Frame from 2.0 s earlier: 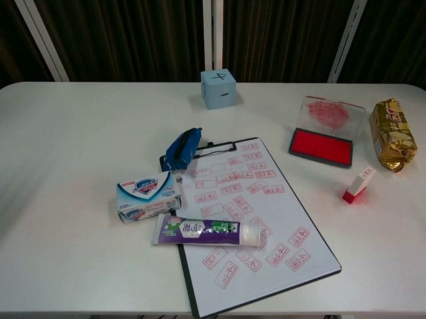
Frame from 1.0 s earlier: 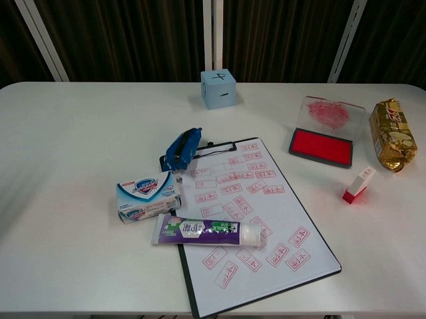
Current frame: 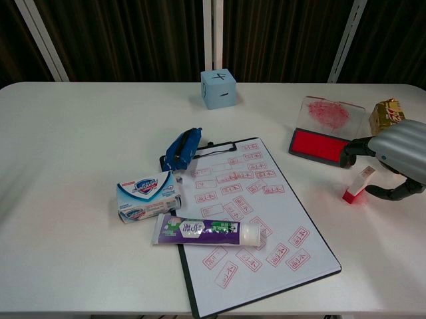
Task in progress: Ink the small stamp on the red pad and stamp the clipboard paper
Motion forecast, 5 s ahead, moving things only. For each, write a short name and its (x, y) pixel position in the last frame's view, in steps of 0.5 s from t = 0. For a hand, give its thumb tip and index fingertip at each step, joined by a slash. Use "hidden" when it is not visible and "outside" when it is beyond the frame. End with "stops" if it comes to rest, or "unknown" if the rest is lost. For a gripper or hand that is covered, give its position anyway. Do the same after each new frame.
small white stamp with red base: (358, 185) (358, 185) (355, 182) (348, 142) (335, 128) (324, 131) (322, 134) (323, 126) (326, 107) (313, 134) (291, 172)
right robot hand: (367, 188)/(343, 165) (363, 189)/(349, 174) (357, 184)/(347, 175) (350, 144)/(341, 135) (334, 129)/(327, 120) (323, 132)/(316, 124) (320, 135)/(313, 128) (321, 127)/(315, 119) (326, 106)/(319, 98) (314, 134)/(304, 125) (293, 173)/(283, 164)

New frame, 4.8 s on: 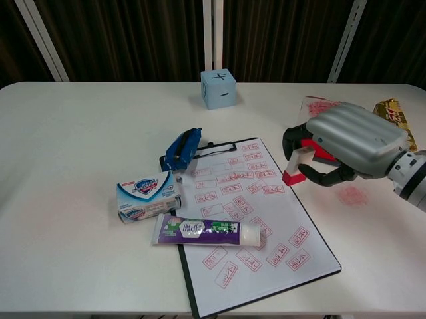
small white stamp with red base: (298, 166) (282, 181) (269, 188) (263, 190) (261, 193) (260, 194) (259, 184) (297, 124) (349, 159) (347, 177) (348, 182)
right robot hand: (300, 167)/(289, 158) (283, 182)/(273, 173) (270, 189)/(260, 180) (263, 191)/(253, 183) (261, 195)/(251, 187) (260, 196)/(249, 189) (259, 185)/(248, 178) (298, 126)/(287, 117) (349, 161)/(339, 153) (347, 177)/(337, 171) (349, 185)/(339, 177)

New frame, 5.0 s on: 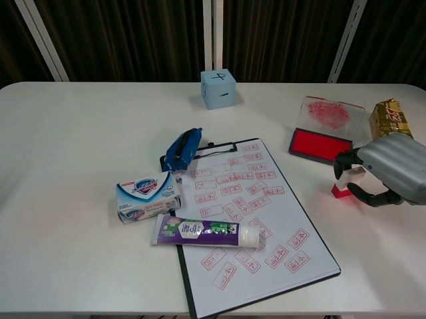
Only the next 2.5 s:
right robot hand: (349, 185)/(339, 177) (350, 189)/(340, 180) (352, 192)/(339, 179) (355, 194)/(332, 171) (373, 183)/(340, 131) outside

